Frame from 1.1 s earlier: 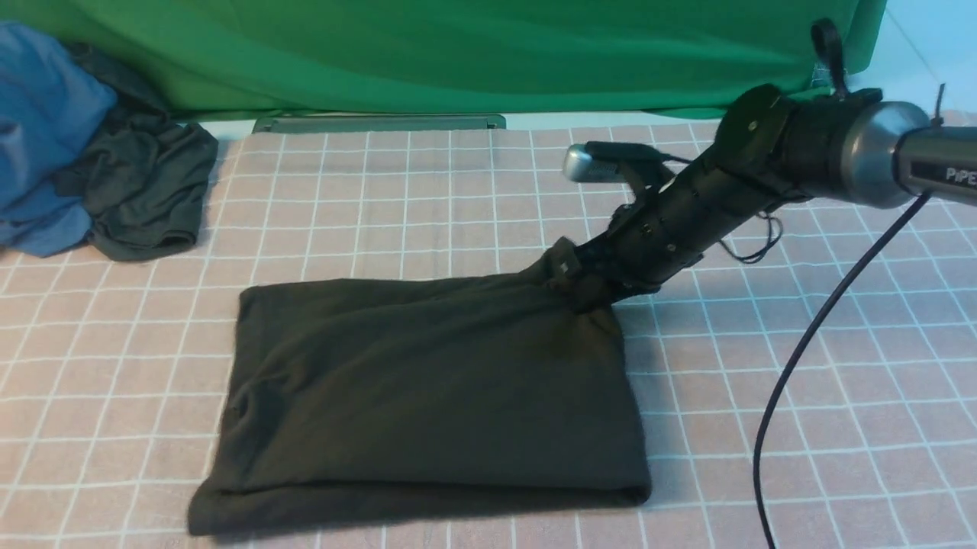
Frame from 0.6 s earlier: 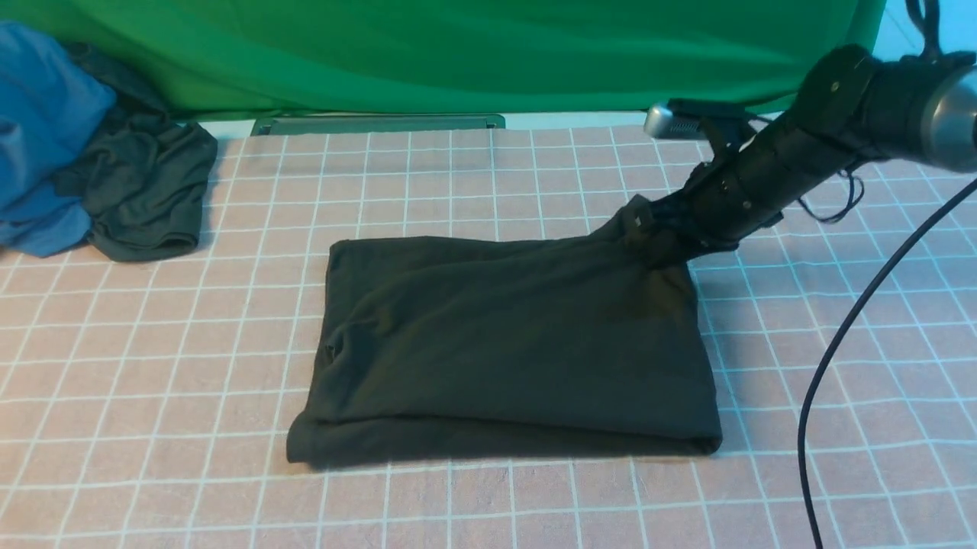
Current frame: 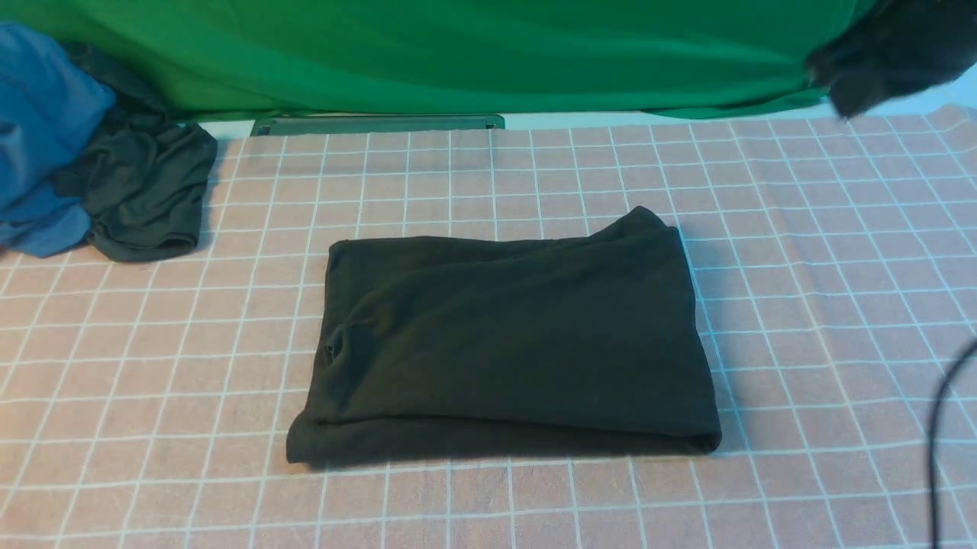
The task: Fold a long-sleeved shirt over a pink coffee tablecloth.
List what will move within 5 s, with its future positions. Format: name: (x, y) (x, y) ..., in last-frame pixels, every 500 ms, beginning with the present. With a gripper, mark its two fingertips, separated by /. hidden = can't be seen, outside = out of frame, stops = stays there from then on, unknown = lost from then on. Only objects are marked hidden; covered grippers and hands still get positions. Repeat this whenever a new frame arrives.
robot's left gripper: outside (267, 352)/(269, 351) (366, 349)/(368, 349) (341, 338)/(342, 338) (354, 318)/(355, 317) (319, 320)/(320, 320) (157, 230)/(159, 230) outside (6, 445)/(7, 445) outside (39, 472)/(41, 471)
robot's right gripper: (833, 105)/(838, 104) outside outside outside outside outside outside outside outside outside outside

